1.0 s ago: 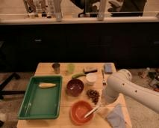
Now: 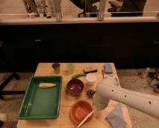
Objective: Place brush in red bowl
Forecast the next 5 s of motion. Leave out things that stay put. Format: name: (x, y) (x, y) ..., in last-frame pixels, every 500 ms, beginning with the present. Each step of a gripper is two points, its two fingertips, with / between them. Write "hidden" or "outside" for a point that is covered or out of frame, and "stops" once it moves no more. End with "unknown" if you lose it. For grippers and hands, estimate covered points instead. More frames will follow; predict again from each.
white brush with black grip: (88, 117) (86, 117) (85, 117) (83, 117) (81, 115) (79, 114) (77, 113) (77, 113) (77, 113) (79, 110) (79, 109)
robot's right gripper: (95, 110)/(94, 109) (93, 111)/(92, 110) (93, 110)/(92, 110) (89, 110)/(88, 109) (87, 110)/(86, 109) (84, 110)/(83, 109) (83, 109)/(83, 108) (85, 113)/(81, 105) (88, 118)/(79, 101) stops

